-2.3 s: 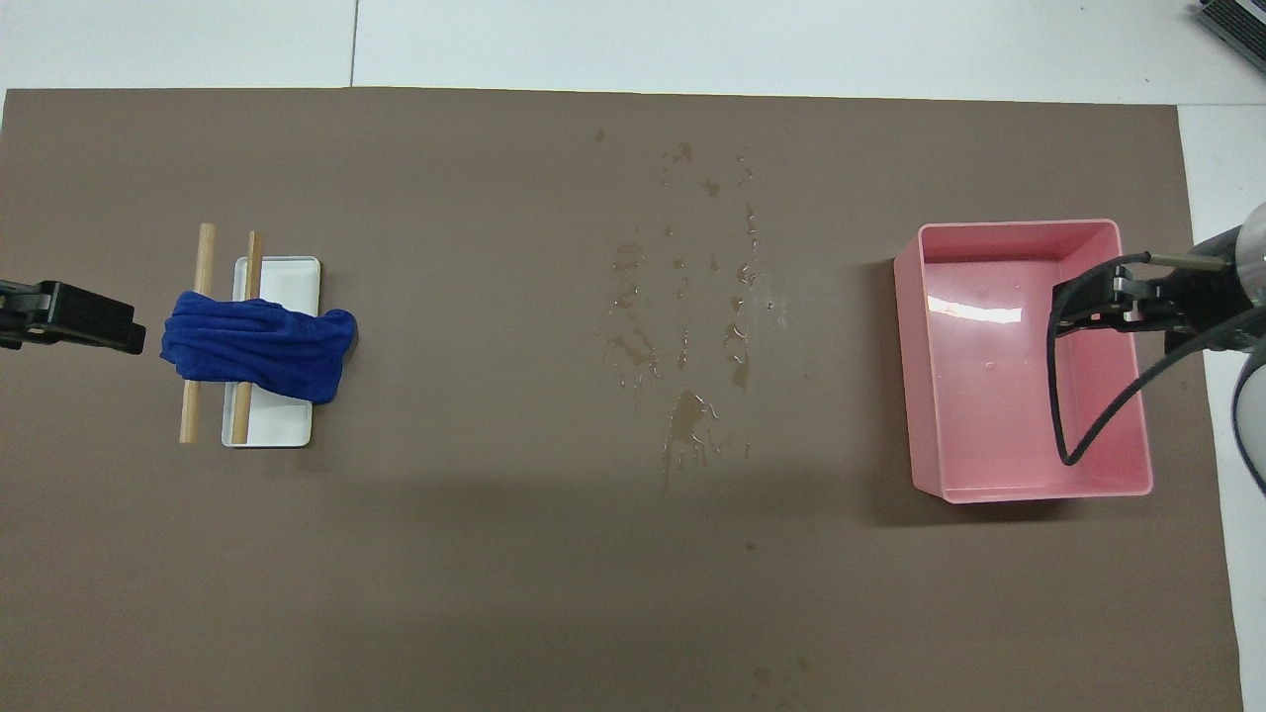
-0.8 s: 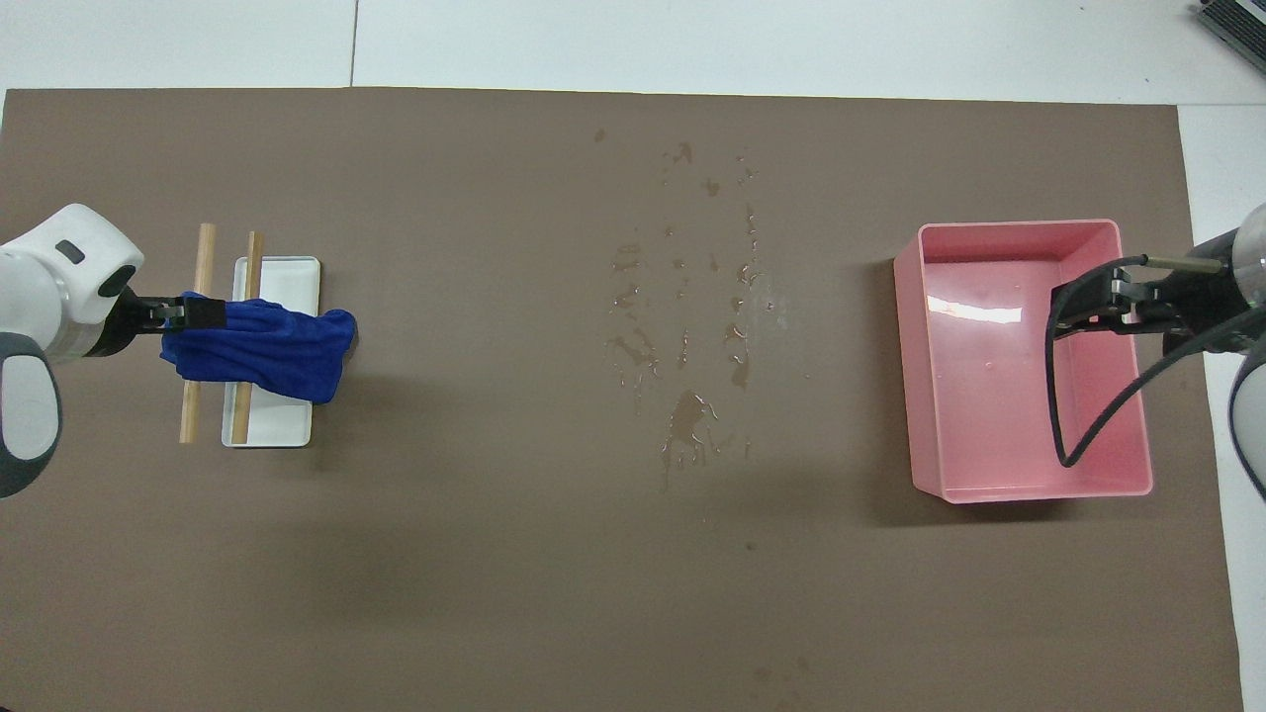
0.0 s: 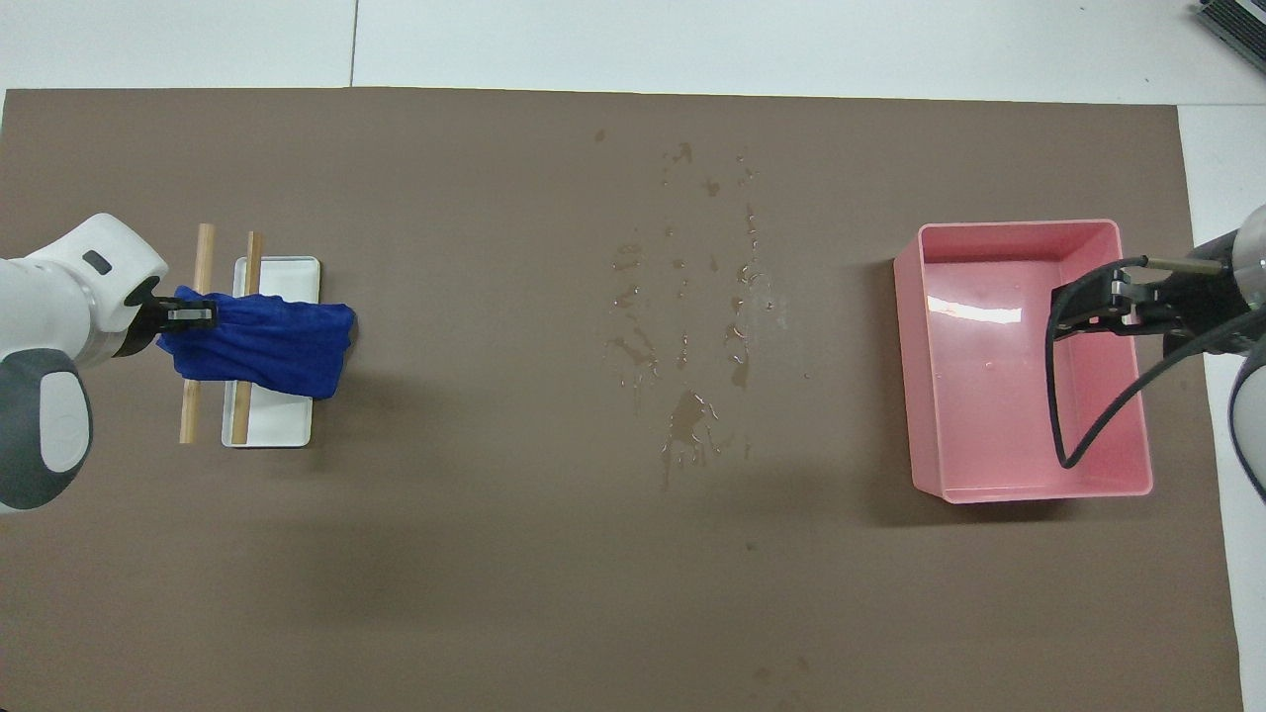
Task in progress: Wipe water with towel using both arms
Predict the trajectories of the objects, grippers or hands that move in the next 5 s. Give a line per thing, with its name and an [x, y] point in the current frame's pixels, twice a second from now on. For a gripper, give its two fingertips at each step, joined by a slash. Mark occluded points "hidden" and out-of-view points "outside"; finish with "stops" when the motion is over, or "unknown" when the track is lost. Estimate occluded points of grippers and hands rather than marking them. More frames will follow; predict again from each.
blue towel: [259, 342] [242, 343] [226, 345] [363, 321] [482, 283] [559, 262] [598, 286] [597, 299] [597, 299] [609, 336] [645, 465]
robot's left gripper: [190, 310]/[156, 311] [174, 306]/[158, 307] [167, 309]/[153, 317] [275, 269]/[272, 288] [414, 246]/[420, 264] [499, 228]/[509, 244] [562, 263]/[572, 280] [565, 289]/[575, 308] [559, 287]/[570, 308] [515, 245]/[561, 331] [411, 201]/[445, 320]
robot's right gripper: [1163, 345]/[1054, 329] [1162, 349]/[1053, 332] [1160, 351]/[1052, 334] [1124, 355]/[1021, 330] [920, 368]/[842, 295] [715, 375]/[674, 265] [620, 342]/[605, 227] [591, 343]/[575, 245] [592, 308]/[585, 272] [615, 326]/[607, 297] [651, 504]/[637, 482]

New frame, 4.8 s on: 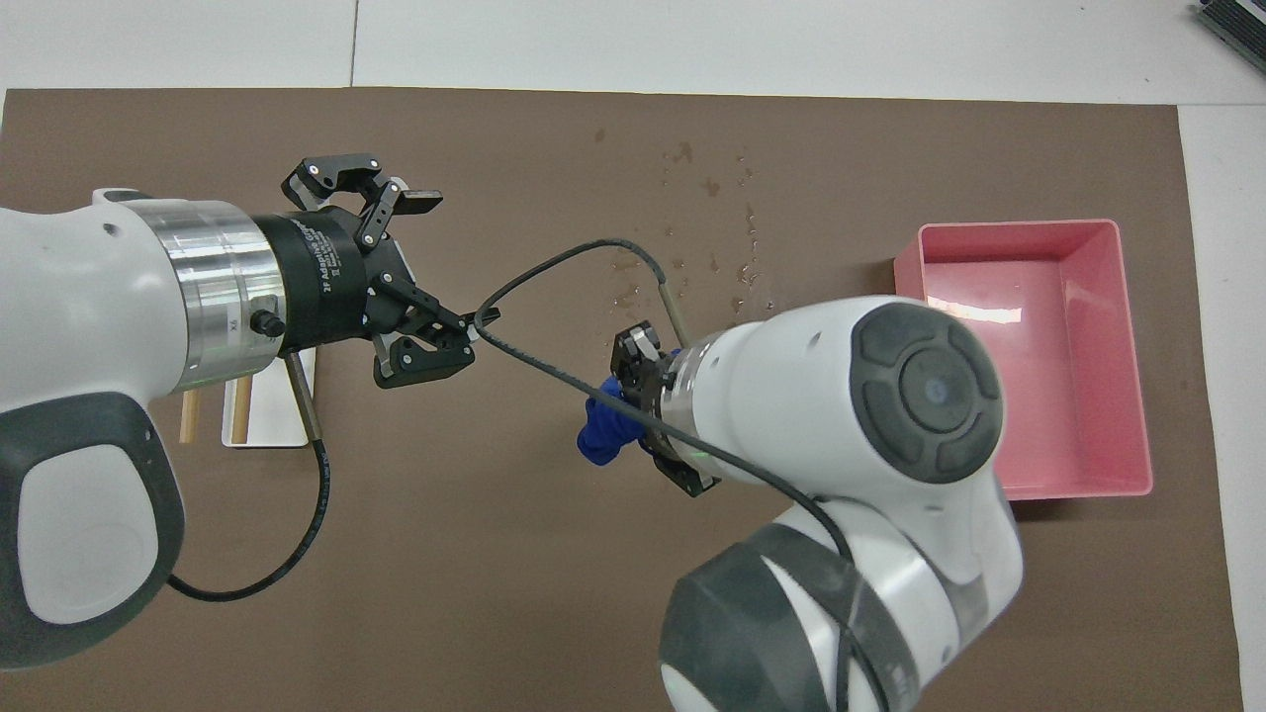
blue towel: [621, 419] [683, 540] [667, 542] [660, 509] [683, 434] [690, 340] [732, 334] [895, 380] [1049, 408] [1020, 401] [997, 411]
robot's left gripper: [419, 197]/[475, 309] [295, 191]/[297, 310] [223, 241]/[155, 320] [189, 299]/[78, 313] [166, 327]/[52, 325] [143, 330]/[28, 324] stops
robot's right gripper: [631, 428]/[619, 403] [685, 567]/[669, 548] [651, 583]/[636, 567] [654, 514]/[641, 500] [683, 434]/[669, 421] [687, 341]/[674, 328] [725, 331]/[711, 317] [912, 383]/[892, 371] [1089, 416]/[1069, 410] [1032, 407]/[1013, 403] [1095, 380]/[1018, 374]

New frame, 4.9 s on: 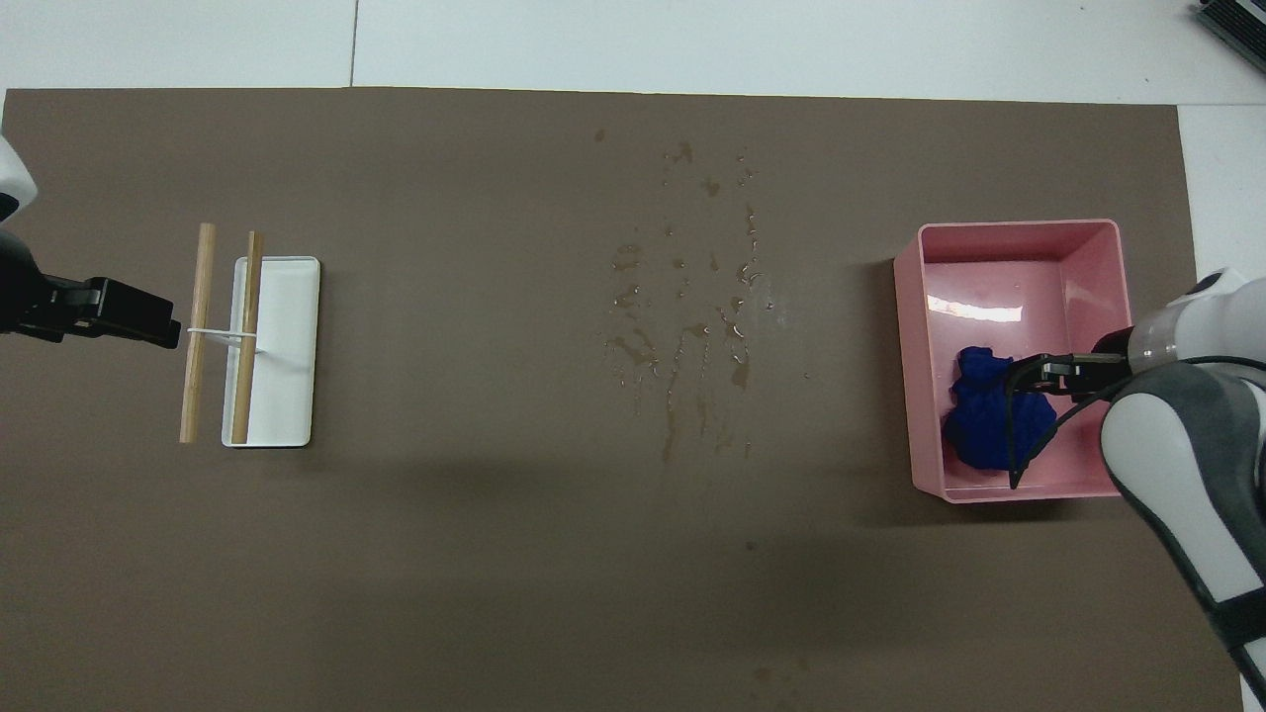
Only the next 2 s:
robot's right gripper: [1064, 391]/[1002, 385] [1169, 344]/[1068, 338] [1207, 336]/[1093, 324] [1217, 344]/[1101, 332] [1227, 347]/[1111, 333]

